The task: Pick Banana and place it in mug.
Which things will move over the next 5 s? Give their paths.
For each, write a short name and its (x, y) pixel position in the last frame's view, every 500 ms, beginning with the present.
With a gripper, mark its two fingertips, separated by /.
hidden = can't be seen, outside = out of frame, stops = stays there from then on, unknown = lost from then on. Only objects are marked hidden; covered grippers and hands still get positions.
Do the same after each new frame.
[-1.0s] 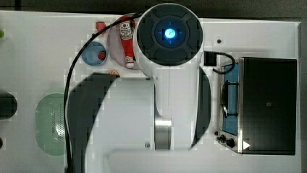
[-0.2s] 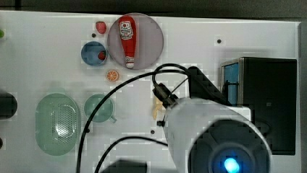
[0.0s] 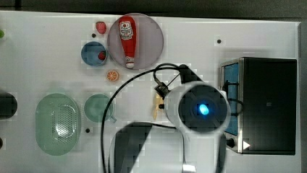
yellow peeled toy banana: (159, 104) (159, 104) (159, 104) hidden hidden hidden (173, 99) (138, 104) (102, 109) (103, 105) hidden
gripper: (185, 114)/(165, 94) (177, 120)/(157, 111) (176, 104)/(156, 102) (171, 114)/(153, 113) (166, 107)/(157, 107) (170, 107)/(161, 107) (175, 109)/(164, 108) (149, 116)/(136, 115) (95, 125)/(85, 124) (94, 116)/(85, 114) (102, 117)/(89, 111)

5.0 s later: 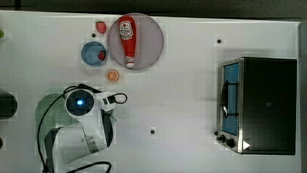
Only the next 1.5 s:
gripper: (101, 115)/(88, 110) (106, 114)/(86, 104) (108, 107)/(79, 90) (166, 129)/(139, 103)

